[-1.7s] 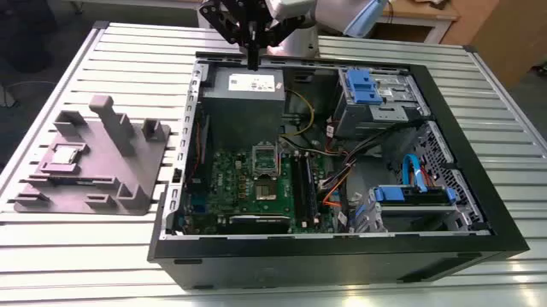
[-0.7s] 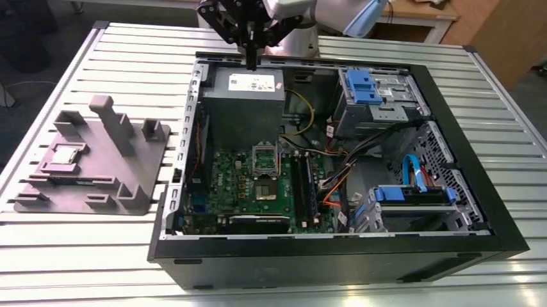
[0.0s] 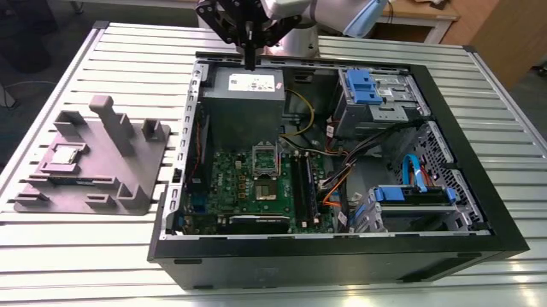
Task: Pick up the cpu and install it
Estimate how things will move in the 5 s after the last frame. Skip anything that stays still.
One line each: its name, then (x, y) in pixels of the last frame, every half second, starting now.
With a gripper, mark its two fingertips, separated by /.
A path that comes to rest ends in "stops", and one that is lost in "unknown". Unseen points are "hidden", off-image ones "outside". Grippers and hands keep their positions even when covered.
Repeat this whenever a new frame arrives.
gripper: (251, 70)/(251, 70) (250, 70)/(250, 70) (250, 70)/(250, 70) (248, 70)/(248, 70) (244, 70)/(243, 70) (238, 69)/(237, 69) (229, 69)/(229, 69) (224, 69)/(223, 69) stops

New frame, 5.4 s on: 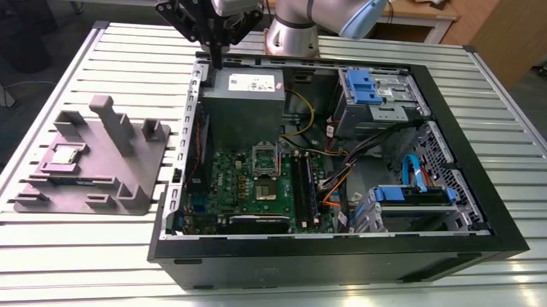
gripper: (219, 69)/(219, 69) (215, 69)/(215, 69) (211, 69)/(211, 69) (210, 69)/(210, 69) (209, 69)/(209, 69) (207, 69)/(207, 69) (206, 69)/(205, 69) (203, 69)/(203, 69) stops

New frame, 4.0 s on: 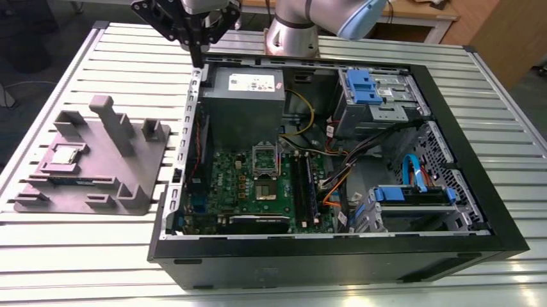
gripper: (200, 69)/(200, 69) (199, 69)/(199, 69) (199, 69)/(199, 69) (199, 69)/(199, 69) (196, 69)/(196, 69) (186, 69)/(186, 69) (174, 69)/(174, 69) (164, 69)/(164, 69) (153, 70)/(153, 70) (142, 70)/(142, 70) (132, 71)/(132, 71)

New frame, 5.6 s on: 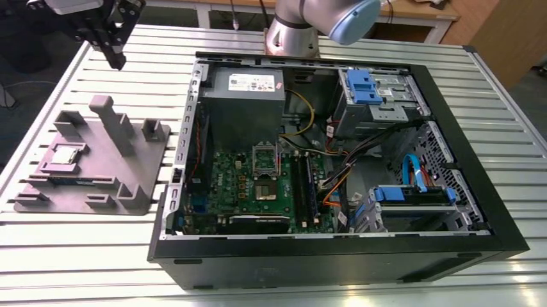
gripper: (118, 71)/(118, 71) (111, 72)/(111, 72) (110, 72)/(110, 72) (110, 72)/(110, 72) (109, 72)/(109, 72) (103, 72)/(103, 72) (96, 73)/(96, 73) (89, 74)/(89, 74) (83, 75)/(83, 75) (77, 75)/(77, 75) (72, 76)/(72, 76)

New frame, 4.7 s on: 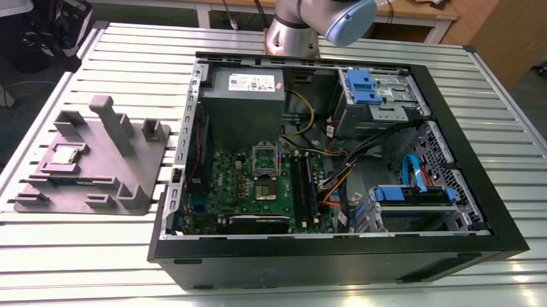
gripper: (75, 76)/(75, 76) (71, 76)/(71, 76) (71, 76)/(71, 76) (70, 76)/(69, 76) (69, 76)/(69, 76) (67, 76)/(67, 76) (64, 76)/(64, 76) (60, 77)/(60, 77) (56, 80)/(56, 80) (51, 84)/(51, 84) (47, 88)/(47, 88)

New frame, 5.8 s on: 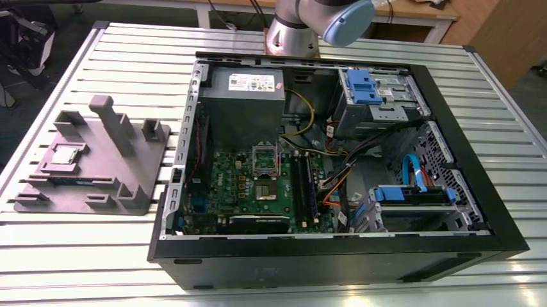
gripper: (44, 94)/(44, 94) (43, 95)/(42, 95) (41, 99)/(40, 99) (40, 103)/(40, 103) (40, 107)/(40, 107) (40, 107)/(40, 107) (39, 108)/(39, 108) (38, 108)/(38, 108) (40, 110)/(40, 110) (42, 116)/(42, 116) (43, 122)/(43, 122)

